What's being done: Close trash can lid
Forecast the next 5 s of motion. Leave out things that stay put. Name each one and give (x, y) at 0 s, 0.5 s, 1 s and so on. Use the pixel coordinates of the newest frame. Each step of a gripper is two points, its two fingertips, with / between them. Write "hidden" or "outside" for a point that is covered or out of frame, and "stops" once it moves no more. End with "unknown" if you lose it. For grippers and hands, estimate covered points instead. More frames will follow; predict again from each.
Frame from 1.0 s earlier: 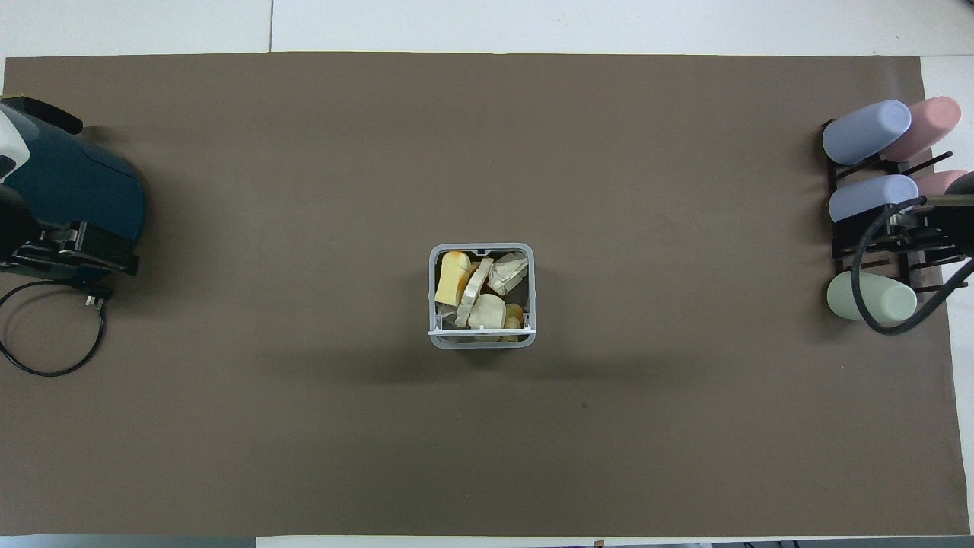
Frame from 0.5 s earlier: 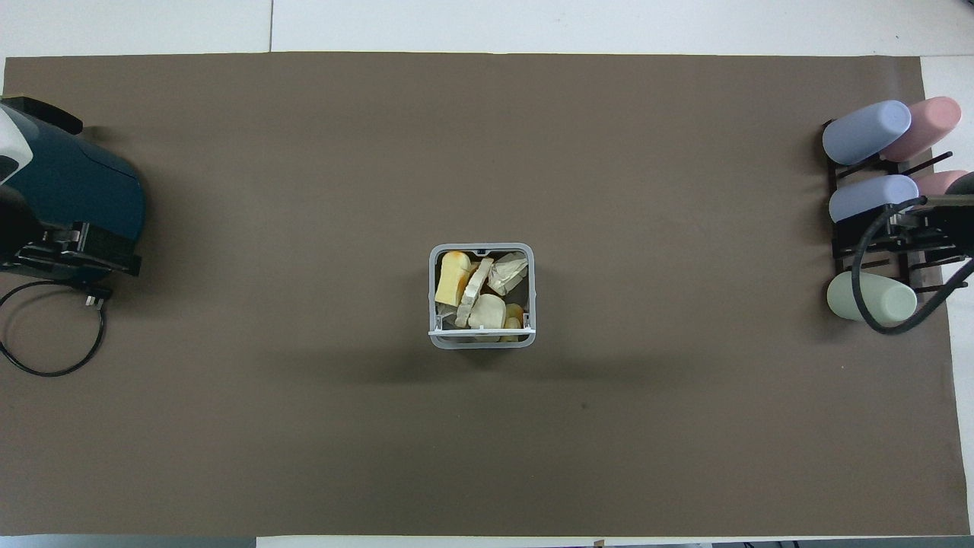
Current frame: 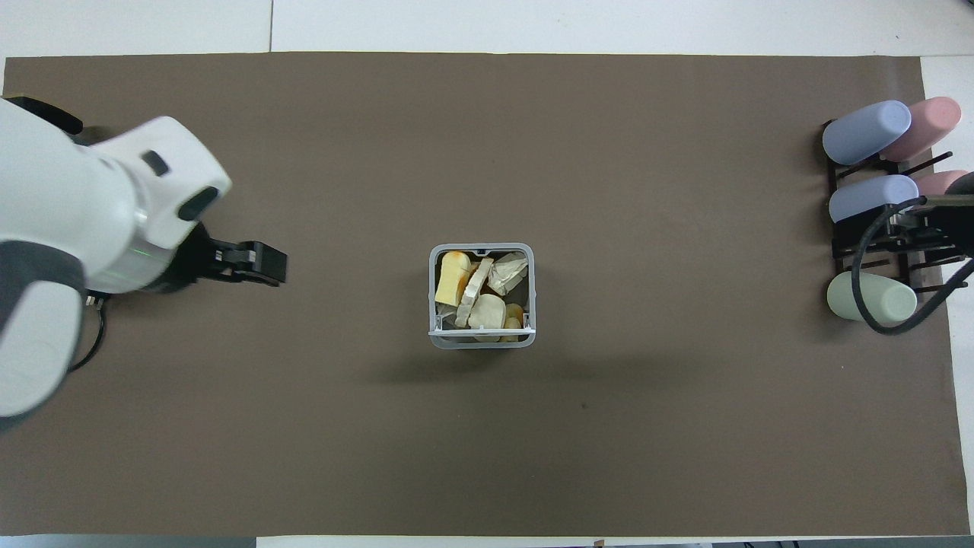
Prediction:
white trash can lid: (481, 333) (481, 333) (481, 330) (482, 317) (482, 304) (482, 297) stops
robot's left gripper: (287, 282)/(213, 279) (421, 370)/(417, 370) (453, 351)/(453, 351) (451, 307)/(451, 307) (457, 281)/(456, 281) (456, 266)/(456, 266) (458, 260)/(457, 260) (463, 257)/(462, 257) (471, 254)/(470, 254) (472, 255)/(472, 255) (388, 221)/(355, 231)

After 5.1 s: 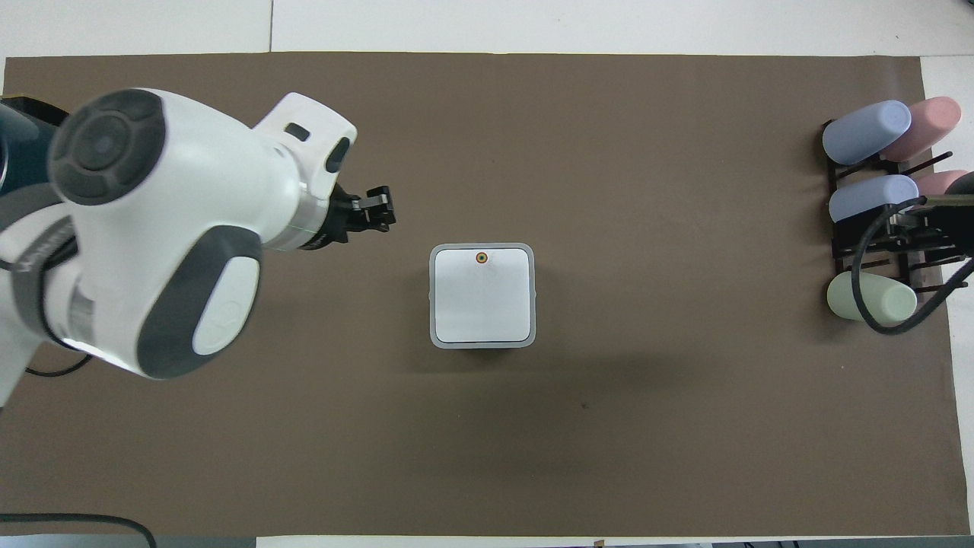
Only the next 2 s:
robot's left gripper: (358, 217)/(315, 229) (127, 244)/(51, 252) (72, 268)/outside (101, 271)/(16, 273) (96, 259)/(9, 259)

